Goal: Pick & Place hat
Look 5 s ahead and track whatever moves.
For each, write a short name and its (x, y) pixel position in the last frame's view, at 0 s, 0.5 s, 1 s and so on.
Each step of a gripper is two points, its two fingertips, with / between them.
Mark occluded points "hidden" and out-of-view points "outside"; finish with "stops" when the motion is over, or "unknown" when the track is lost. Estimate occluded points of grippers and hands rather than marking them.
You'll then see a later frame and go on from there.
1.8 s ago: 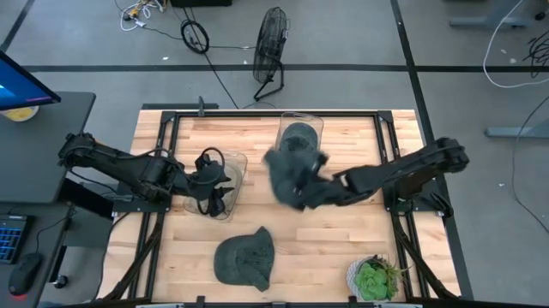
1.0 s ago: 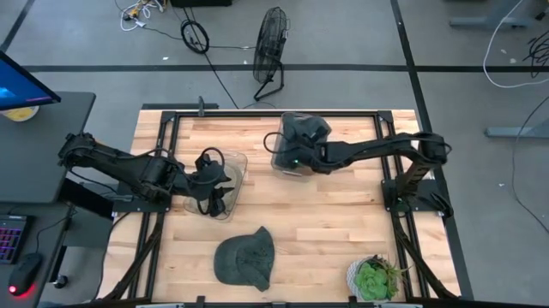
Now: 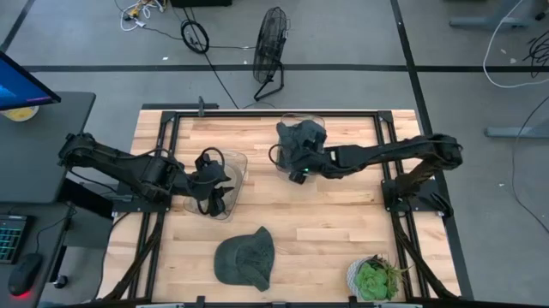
dark green cap: (300, 144) (299, 146) (295, 149) (285, 158) (289, 153) (293, 151) (290, 145) stops
dark green cap: (245, 259) (245, 259) (245, 259) (245, 259) (245, 259) (245, 259) (245, 259) (245, 259) (245, 259) (245, 261) (253, 248)
robot's left gripper: (231, 180)/(234, 188) (231, 180)/(234, 188) (231, 179)/(234, 187) (238, 188)/(240, 196) (253, 212)/(254, 221) (252, 213)/(254, 221) (249, 214)/(251, 222) (244, 225)/(244, 234) (242, 238)/(244, 246) stops
robot's right gripper: (292, 154)/(297, 146) (309, 142)/(310, 141) (303, 149)/(303, 149) (300, 165)/(300, 165) (304, 147)/(304, 147) (309, 140)/(310, 140) (307, 139)/(313, 133) (279, 212)/(278, 202) (264, 249)/(262, 238) (253, 249)/(251, 237) (260, 243)/(259, 236)

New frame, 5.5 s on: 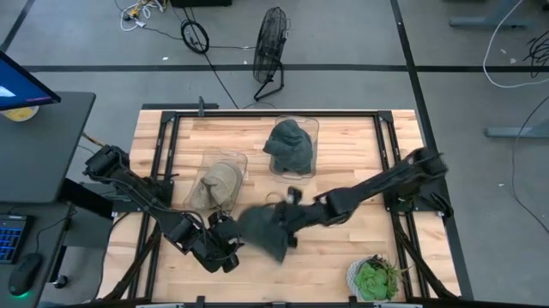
dark green cap: (289, 145) (289, 145) (281, 146) (274, 147) (273, 148) (273, 148) (272, 148) (272, 150) (273, 152) (276, 155) (279, 157)
dark green cap: (263, 231) (303, 135) (292, 142) (284, 147) (283, 148) (284, 149) (283, 149) (277, 138) (277, 138) (281, 146) (282, 149)
clear plastic container: (294, 147) (294, 147) (287, 149) (281, 150) (280, 150) (280, 150) (280, 150) (280, 150) (281, 151) (284, 154) (286, 157)
robot's left gripper: (241, 237)/(244, 245) (241, 235)/(244, 243) (241, 235)/(244, 242) (242, 234)/(244, 242) (242, 234)/(244, 242) (243, 233)/(246, 241) (244, 230)/(248, 237) (247, 210)/(250, 218) (242, 186)/(245, 194) (235, 183)/(239, 190) (235, 183)/(238, 190)
robot's right gripper: (272, 220)/(272, 220) (314, 138)/(315, 138) (306, 147)/(306, 146) (299, 147)/(300, 146) (293, 153)/(299, 145) (287, 143)/(293, 131) (287, 144)/(289, 140) (286, 126)/(287, 126) (283, 135)/(284, 134) (295, 144)/(296, 143) (292, 148)/(298, 142)

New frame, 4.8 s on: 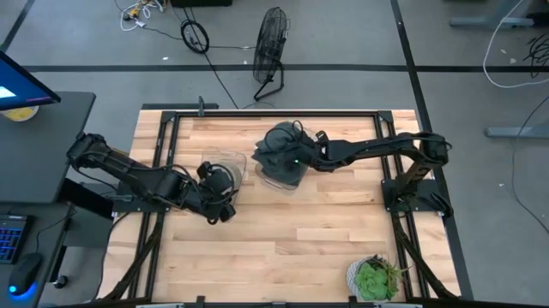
dark green cap: (279, 157) (279, 157) (279, 157) (293, 161) (296, 161) stops
dark green cap: (282, 149) (282, 150) (282, 151) (297, 154) (300, 155) stops
clear plastic container: (286, 157) (286, 157) (286, 157) (298, 160) (300, 160) stops
robot's left gripper: (235, 183)/(238, 190) (235, 183)/(239, 190) (235, 182)/(239, 190) (234, 182)/(238, 190) (234, 182)/(238, 190) (231, 177)/(235, 185) (206, 162)/(209, 169) (200, 156)/(201, 163) (202, 163)/(204, 171) (211, 174)/(211, 182) (212, 174)/(212, 181)
robot's right gripper: (293, 146)/(297, 143) (269, 136)/(276, 128) (266, 143)/(266, 143) (285, 159)/(285, 159) (285, 161)/(285, 160) (291, 161)/(294, 155) (309, 172)/(309, 164) (336, 177)/(335, 169) (347, 177)/(346, 169) (344, 181)/(343, 174) (343, 182)/(342, 175)

